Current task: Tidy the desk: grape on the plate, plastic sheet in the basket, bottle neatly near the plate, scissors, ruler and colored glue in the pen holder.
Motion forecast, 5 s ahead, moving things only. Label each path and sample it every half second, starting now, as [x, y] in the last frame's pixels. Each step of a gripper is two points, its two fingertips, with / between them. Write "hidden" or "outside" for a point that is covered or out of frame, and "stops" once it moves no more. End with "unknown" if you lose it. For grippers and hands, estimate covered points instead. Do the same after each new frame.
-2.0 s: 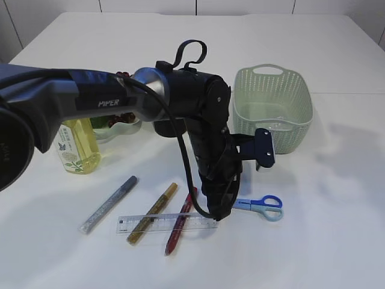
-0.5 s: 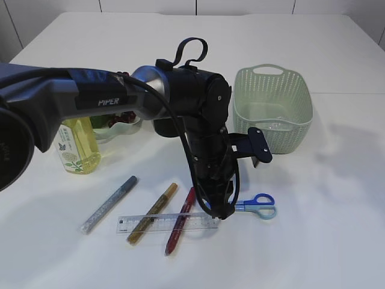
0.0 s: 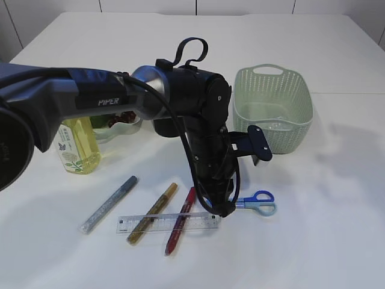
robot's left gripper: [219, 198]/[220, 204] [219, 194]/[221, 200] [220, 191]/[221, 197] [220, 184]/[222, 188] [221, 180]/[223, 184] [232, 186]/[241, 200] [225, 189]/[237, 207] [223, 198]/[235, 215] [220, 208]/[232, 225] [219, 214]/[230, 229] [215, 211]/[226, 226]

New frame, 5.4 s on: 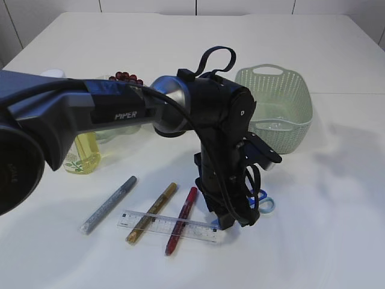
blue scissors: [246, 208] [246, 209] [245, 208] [243, 207] [242, 207] [242, 207] [238, 203] [240, 197] [242, 189] [244, 179] [246, 167]
robot's left gripper: [215, 209]/[225, 224] [221, 207]/[230, 221] [219, 212]/[225, 223] [220, 214]/[223, 220] [220, 213]/[224, 219] [221, 209]/[224, 214] [217, 206]/[221, 211] [221, 196]/[225, 201] [221, 196]/[225, 201] [222, 184]/[226, 189] [224, 173]/[228, 177]

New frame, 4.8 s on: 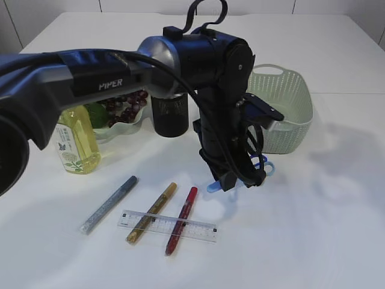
blue scissors: [244, 174] [247, 158] [247, 139] [237, 120] [238, 99] [244, 79] [240, 77] [243, 72] [246, 66] [251, 61] [253, 61]
robot's left gripper: [223, 178]/[227, 183] [225, 164]/[230, 168] [223, 145]/[228, 150] [212, 125]/[217, 130] [215, 104]/[221, 108] [220, 89]/[226, 93] [215, 87]/[221, 91] [217, 79]/[223, 83] [221, 77]/[227, 81] [227, 72]/[233, 75] [229, 72]/[235, 75]
robot's right gripper: outside [376, 96]/outside [356, 72]/[384, 85] [322, 59]/[343, 75] [294, 45]/[310, 64] [267, 38]/[281, 57] [269, 36]/[284, 54] [265, 36]/[280, 54] [255, 39]/[269, 58] [255, 31]/[268, 51] [243, 36]/[256, 55]

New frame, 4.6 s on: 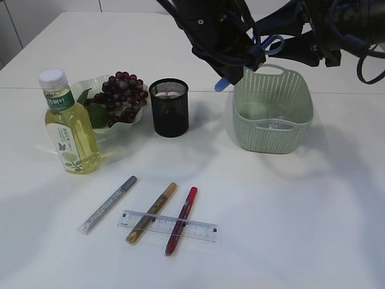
robot's left gripper: [228, 72]/[234, 75] [229, 72]/[235, 75] [230, 71]/[236, 74] [231, 70]/[237, 73] [231, 68]/[237, 72] [231, 68]/[237, 71] [231, 67]/[238, 71] [231, 67]/[238, 70] [232, 65]/[243, 71] [231, 61]/[244, 68] [205, 35]/[219, 41]
robot's right gripper: [254, 31]/[267, 50] [243, 34]/[256, 53] [244, 33]/[255, 51] [247, 38]/[252, 47] [249, 40]/[251, 45] stops

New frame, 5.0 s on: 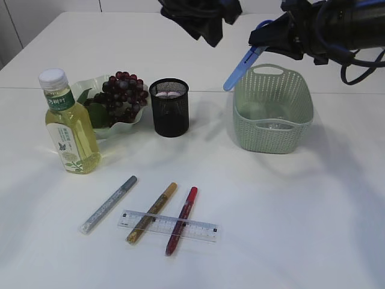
blue scissors: [249, 55] [222, 39] [199, 38] [185, 40] [178, 45] [173, 55] [168, 79] [168, 108] stops
robot's left gripper: [201, 33]/[215, 38] outside outside outside outside outside outside outside outside outside outside
robot's right gripper: [251, 40]/[253, 43] [220, 23]/[223, 24] [192, 25]/[196, 25] [181, 24]/[184, 24] [175, 36]/[178, 35] [165, 49]/[168, 47] [165, 49]/[169, 47] [164, 53]/[172, 49] [177, 64]/[185, 59] [219, 33]/[233, 29] outside

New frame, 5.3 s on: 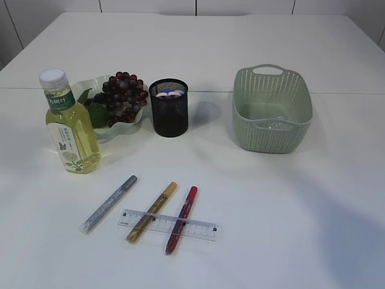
robot's right gripper: outside [166, 93]/[193, 77] [143, 167]/[163, 144] [151, 215]/[167, 192] [151, 223]/[167, 198] [152, 233]/[167, 208] [151, 235]/[166, 210] [152, 237]/[167, 212] [154, 237]/[168, 212] [157, 231]/[166, 216] [160, 232]/[169, 218]

